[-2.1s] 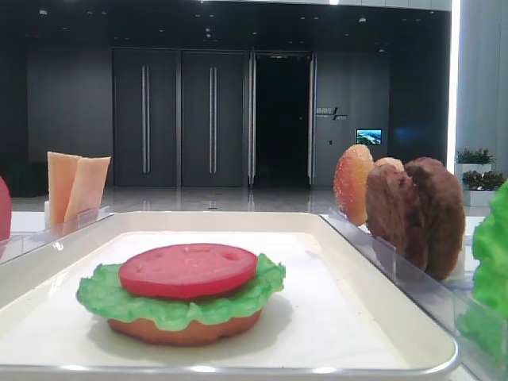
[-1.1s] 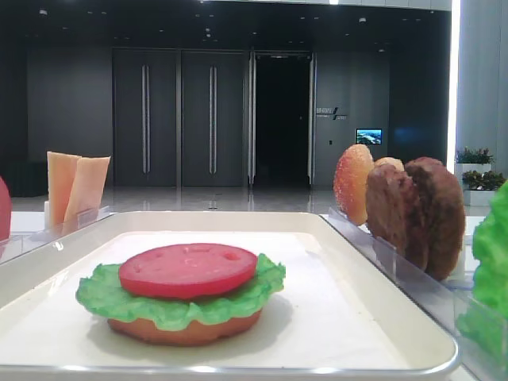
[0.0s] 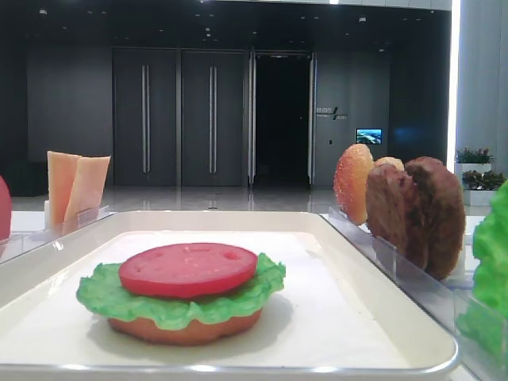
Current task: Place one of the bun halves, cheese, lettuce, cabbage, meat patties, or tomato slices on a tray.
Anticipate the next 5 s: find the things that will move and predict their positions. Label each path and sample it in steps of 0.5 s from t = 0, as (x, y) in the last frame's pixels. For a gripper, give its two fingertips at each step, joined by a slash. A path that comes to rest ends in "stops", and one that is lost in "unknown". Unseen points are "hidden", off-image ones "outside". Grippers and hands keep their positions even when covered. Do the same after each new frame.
brown meat patty: (397, 217) (397, 217) (397, 217) (397, 217) (397, 217) (397, 217) (397, 217) (397, 217) (400, 213) (394, 190) (362, 124)
robot's right gripper: outside outside (466, 38)/outside (379, 99)/(434, 105) (340, 134)/(392, 140) (347, 160)/(401, 164) (343, 193)/(398, 195) (350, 214)/(400, 214) (384, 214)/(401, 213) (378, 188)/(395, 187) (345, 125)/(362, 127)

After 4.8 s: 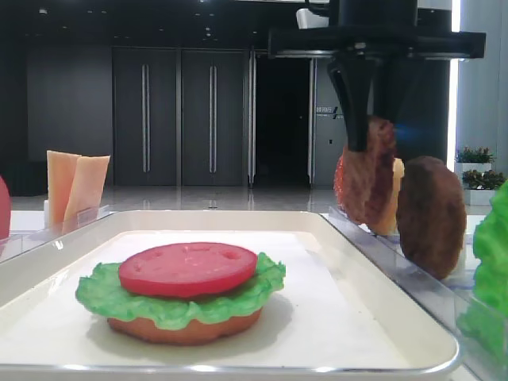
brown meat patty: (369, 171) (355, 73) (356, 47) (259, 49) (176, 114) (134, 179) (155, 202) (155, 205) (158, 223) (160, 226) (172, 237)
robot's right gripper: (350, 162)/(366, 162) (340, 69)/(357, 72) (340, 23)/(361, 30) (242, 21)/(261, 37) (158, 123)/(176, 139) (134, 169)/(151, 185) (155, 185)/(171, 200) (156, 187)/(172, 201) (159, 207)/(175, 221) (158, 207)/(177, 222) (156, 209)/(207, 247)

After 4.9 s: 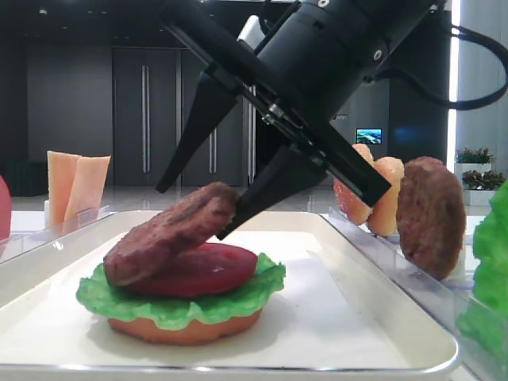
brown meat patty: (171, 234) (180, 253) (183, 259) stops
robot's right gripper: (153, 206)/(200, 242) (195, 215)/(253, 246) (266, 153)/(320, 168) (327, 91)/(377, 97) (460, 105)/outside outside outside outside outside outside outside

